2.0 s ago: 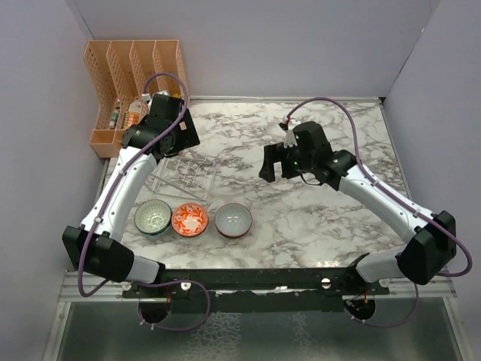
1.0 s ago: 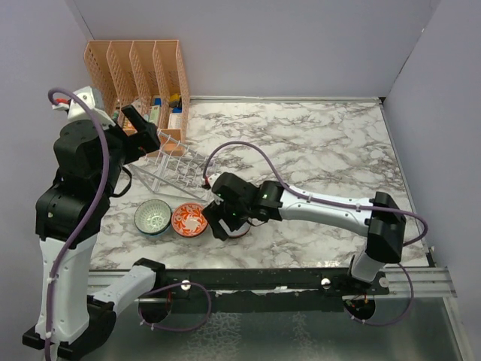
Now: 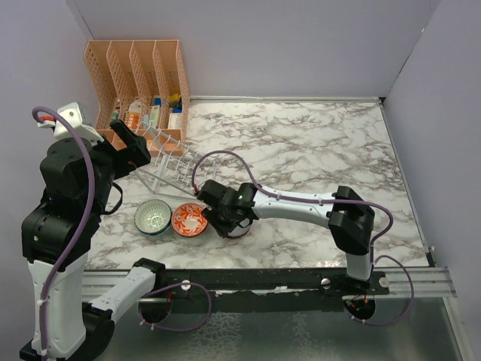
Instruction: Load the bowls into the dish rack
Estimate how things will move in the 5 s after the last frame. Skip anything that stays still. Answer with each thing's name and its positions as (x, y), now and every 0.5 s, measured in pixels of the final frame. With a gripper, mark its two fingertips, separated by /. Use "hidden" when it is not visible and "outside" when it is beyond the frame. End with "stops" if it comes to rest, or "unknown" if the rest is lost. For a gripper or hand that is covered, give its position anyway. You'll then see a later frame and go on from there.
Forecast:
grey-blue bowl with red rim: (233, 220) (235, 220) (235, 220) (235, 220) (235, 220) (234, 219) (230, 201) (214, 180) (200, 163) (200, 161) (199, 165)
robot's left gripper: (109, 150)/(143, 136) (108, 150)/(142, 136) (112, 151)/(146, 139) (112, 150)/(147, 138) (112, 150)/(147, 138) (110, 151)/(145, 139) (111, 149)/(145, 137) (111, 137)/(146, 126) (111, 126)/(148, 116) (115, 126)/(152, 118) (121, 126)/(157, 118)
robot's right gripper: (220, 233)/(226, 227) (219, 226)/(220, 225) (212, 227)/(221, 219) (215, 233)/(224, 225) (218, 232)/(221, 228) (221, 228)/(221, 228) (218, 208)/(218, 208) (210, 175)/(210, 175) (204, 156)/(204, 156) (207, 154)/(207, 154) (206, 159)/(206, 159)

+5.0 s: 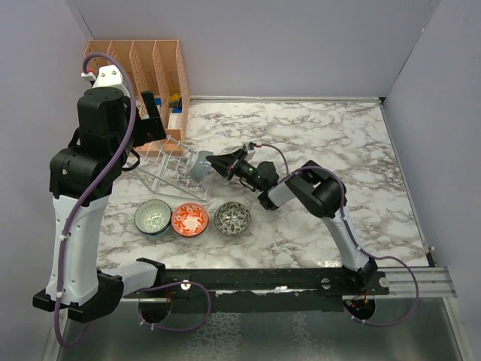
robot's left gripper: (121, 126)/(157, 119) (124, 127)/(160, 121) (124, 126)/(160, 119) (124, 126)/(160, 119) (121, 127)/(157, 120) (118, 129)/(154, 121) (112, 129)/(149, 121) (105, 133)/(143, 124) (104, 135)/(142, 126) (104, 137)/(142, 127) (97, 131)/(136, 121)
robot's right gripper: (206, 159)/(206, 159) (207, 162)/(206, 163) (208, 163)/(206, 169) (215, 161)/(212, 173) (221, 170)/(227, 178) (221, 212)/(234, 199) (222, 240)/(232, 224) (223, 237)/(230, 226) (223, 238)/(227, 230) (228, 227)/(228, 227) (215, 205)/(215, 205)

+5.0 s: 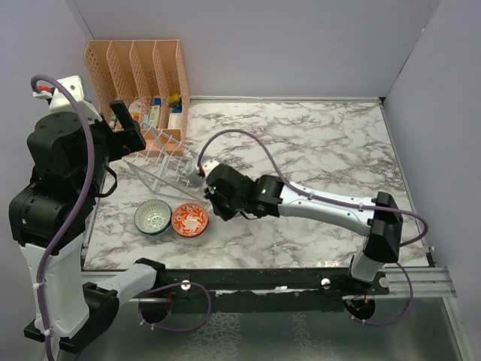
pink bowl with dark floral interior: hidden (201, 159) (189, 152) (187, 152) (186, 156) (187, 158) (187, 159) (186, 162) (189, 165) stops
robot's right gripper: (217, 210)/(217, 210) (196, 160)/(196, 160) (187, 144)/(187, 144) (190, 143)/(190, 143) (190, 150)/(190, 151) (193, 149)/(192, 150) (190, 149)/(189, 151) (191, 153)/(190, 155) (193, 152)/(191, 157) (194, 156)/(194, 162) (196, 156)/(198, 163)

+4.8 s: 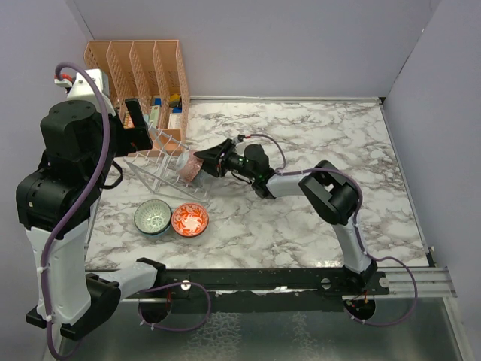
orange and white floral bowl: (190, 220) (190, 220) (190, 220) (190, 220) (190, 220) (190, 220) (190, 220) (187, 200) (184, 176) (179, 152) (177, 146)
robot's left gripper: (104, 128)/(144, 122) (106, 127)/(146, 122) (105, 123)/(145, 117) (102, 119)/(141, 109) (88, 126)/(128, 113) (90, 127)/(129, 115) (86, 129)/(126, 117) (88, 130)/(127, 117) (86, 127)/(126, 114) (87, 117)/(128, 106) (87, 117)/(129, 107)
robot's right gripper: (194, 156)/(195, 163) (202, 160)/(205, 167) (205, 167)/(214, 171) (177, 232)/(185, 219) (175, 241)/(181, 227) (177, 242)/(183, 230) (180, 237)/(182, 234) (179, 227)/(179, 227) (177, 202)/(177, 202) (183, 146)/(183, 146) (185, 137)/(185, 137)

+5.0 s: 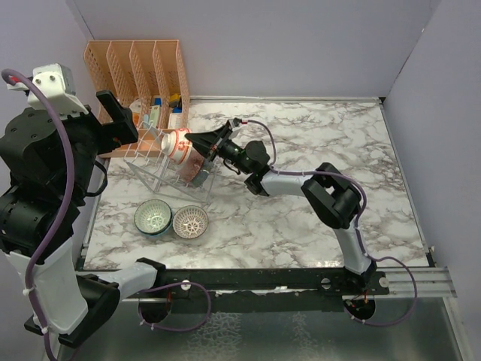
orange and white floral bowl: (177, 146) (177, 146) (179, 152) (179, 158) stops
robot's left gripper: (87, 117)/(129, 107) (88, 116)/(130, 107) (90, 116)/(132, 108) (92, 118)/(134, 110) (93, 118)/(135, 111) (93, 118)/(135, 111) (94, 118)/(136, 110) (92, 117)/(133, 107) (91, 119)/(131, 107) (89, 123)/(129, 110) (89, 126)/(129, 114)
robot's right gripper: (185, 137)/(185, 137) (186, 135)/(186, 135) (186, 142)/(186, 142) (187, 146)/(186, 147) (187, 149)/(186, 153) (190, 153)/(189, 159) (200, 156)/(200, 163) (182, 178)/(193, 176) (174, 248)/(183, 231) (183, 245)/(188, 234) (188, 241)/(190, 237)

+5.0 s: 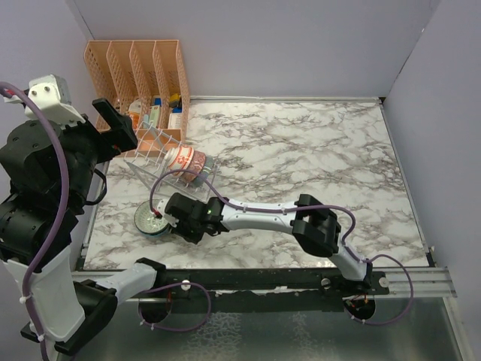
white bowl with brown lattice pattern: hidden hidden (181, 169) (167, 151) (165, 146) (165, 149) (167, 152) (171, 155) stops
robot's left gripper: (89, 127)/(128, 115) (87, 129)/(127, 117) (84, 124)/(125, 112) (84, 120)/(126, 109) (84, 122)/(127, 112) (86, 120)/(129, 112) (89, 120)/(131, 112) (91, 118)/(134, 111) (93, 117)/(135, 109) (93, 119)/(135, 111) (88, 112)/(130, 102)
robot's right gripper: (188, 240)/(189, 237) (187, 233)/(187, 233) (177, 173)/(177, 173) (166, 140)/(166, 140) (172, 136)/(172, 136) (172, 141)/(172, 141) (175, 144)/(174, 147) (179, 144)/(180, 148) (181, 149)/(182, 154) (184, 152)/(186, 158) (180, 161)/(187, 163)

